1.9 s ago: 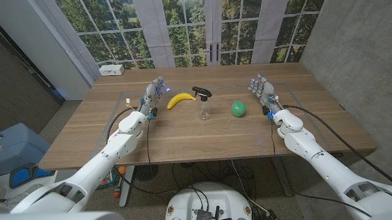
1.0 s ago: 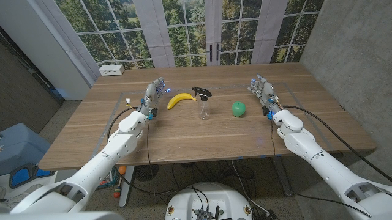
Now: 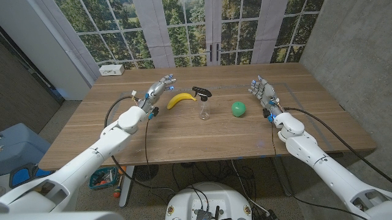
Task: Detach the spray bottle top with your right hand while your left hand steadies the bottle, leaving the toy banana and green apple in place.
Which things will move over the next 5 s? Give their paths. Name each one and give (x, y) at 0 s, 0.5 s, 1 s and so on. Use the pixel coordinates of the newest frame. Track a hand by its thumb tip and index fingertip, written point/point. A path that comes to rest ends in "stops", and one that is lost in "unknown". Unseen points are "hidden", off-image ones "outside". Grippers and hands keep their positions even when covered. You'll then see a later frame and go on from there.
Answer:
left robot hand: (172, 88)/(172, 75) (180, 89)/(176, 77) (186, 93)/(181, 80) (191, 98)/(185, 84) (196, 103)/(191, 88) (200, 107)/(197, 93) (204, 109)/(202, 97) (207, 111)/(208, 102) (207, 111)/(210, 104) (205, 109)/(209, 102) (204, 105)/(208, 99)
right robot hand: (253, 82)/(258, 76) (254, 83)/(259, 77) (254, 83)/(260, 78) (255, 83)/(260, 78) (256, 82)/(261, 77) (257, 82)/(262, 77) (257, 82)/(262, 77) (258, 82)/(263, 77) (258, 81)/(261, 76) (257, 80)/(257, 75) (251, 83)/(251, 72)

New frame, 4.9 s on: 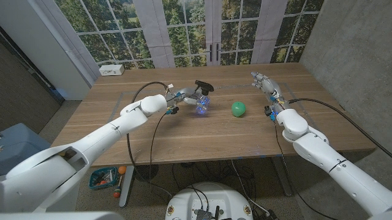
clear plastic bottle: (203, 105) (202, 103) (202, 100) (202, 99) (203, 98) (204, 98) stops
black spray top with tube: (205, 88) (206, 86) (208, 84) (209, 83) (212, 83) (213, 83) (213, 82) (214, 82) (214, 83) stops
left robot hand: (204, 105)/(208, 99) (203, 103)/(208, 97) (202, 100)/(208, 95) (202, 99)/(208, 94) (202, 99)/(210, 94) (203, 98)/(211, 94) stops
right robot hand: (252, 84)/(252, 73) (244, 77)/(247, 69) (236, 72)/(242, 66) (229, 75)/(235, 66) (224, 78)/(229, 67) (220, 81)/(223, 68) (218, 84)/(219, 70) (217, 85)/(216, 72) (219, 84)/(214, 76) (221, 79)/(214, 73) (222, 74)/(217, 67)

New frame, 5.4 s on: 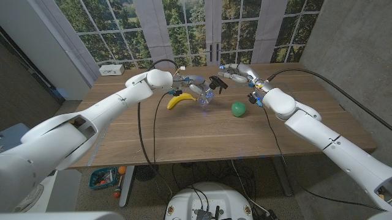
black spray top with tube: (217, 84) (216, 82) (216, 81) (215, 81) (214, 82) (214, 83) (216, 83) (216, 82) (217, 82) (219, 79) (220, 76)
right robot hand: (219, 73)/(221, 67) (220, 79)/(222, 68) (225, 79)/(225, 67) (219, 76)/(223, 66) (213, 74)/(222, 65) (215, 75)/(223, 68) (218, 76)/(224, 72) (216, 81)/(222, 76) (216, 83)/(222, 77) (218, 81)/(224, 75) (220, 76)/(226, 71)

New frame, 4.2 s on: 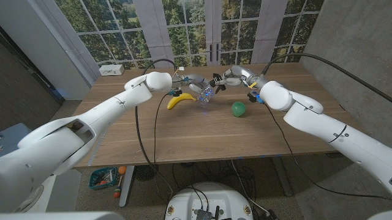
clear plastic bottle: (205, 95) (205, 96) (205, 96) (205, 97) (204, 97) (204, 98) (204, 97) (202, 97) (199, 99) (198, 103) (197, 106)
black spray top with tube: (217, 81) (219, 78) (221, 75) (224, 71) (231, 68) (239, 64) (245, 62) (249, 65) (251, 71) (251, 78) (251, 84)
left robot hand: (203, 94)/(211, 92) (203, 95)/(211, 93) (203, 96)/(211, 93) (203, 96)/(211, 94) (203, 97)/(211, 94) (203, 98)/(210, 95) (202, 97)/(208, 94) (200, 98)/(205, 93) (199, 101)/(202, 93) (197, 105)/(199, 96) (197, 108)/(198, 99)
right robot hand: (216, 83)/(222, 77) (219, 79)/(224, 73) (221, 75)/(227, 69) (225, 71)/(230, 66) (232, 66)/(238, 62) (241, 61)/(246, 59) (248, 60)/(253, 59) (253, 63)/(259, 64) (256, 69)/(260, 72) (255, 76)/(259, 80) (255, 81)/(258, 86)

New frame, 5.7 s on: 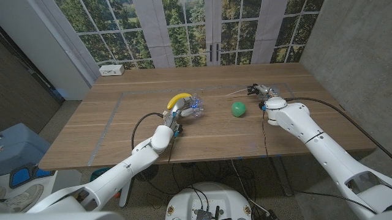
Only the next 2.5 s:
black spray top with tube: (251, 90) (250, 97) (249, 101) stops
left robot hand: (197, 110)/(198, 101) (201, 111)/(199, 101) (204, 111)/(198, 98) (205, 108)/(193, 92) (201, 98)/(191, 85) (192, 88)/(188, 81)
right robot hand: (255, 86)/(258, 91) (255, 88)/(259, 91) (255, 87)/(260, 91) (253, 83)/(259, 89) (252, 77)/(258, 84) (253, 73)/(254, 71)

